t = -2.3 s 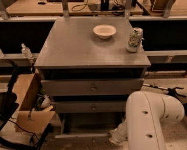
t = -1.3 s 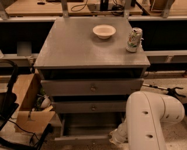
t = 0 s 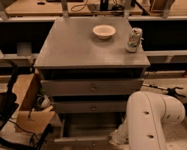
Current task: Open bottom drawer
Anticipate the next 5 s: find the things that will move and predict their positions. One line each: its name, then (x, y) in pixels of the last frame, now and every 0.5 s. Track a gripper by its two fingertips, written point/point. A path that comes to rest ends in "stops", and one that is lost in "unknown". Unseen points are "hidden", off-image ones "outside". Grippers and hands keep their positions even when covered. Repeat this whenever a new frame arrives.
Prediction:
white robot gripper: (110, 135)/(110, 142) (111, 134)/(111, 146) (112, 129)/(113, 149) (111, 131)/(112, 149) (111, 135)/(110, 148) stops

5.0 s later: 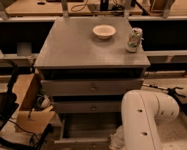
white robot gripper: (111, 137)/(110, 146) (111, 137)/(110, 146) (111, 137)/(110, 146) (111, 136)/(111, 147) (112, 134)/(114, 149) (112, 136)/(112, 149) (113, 138)/(112, 149) stops

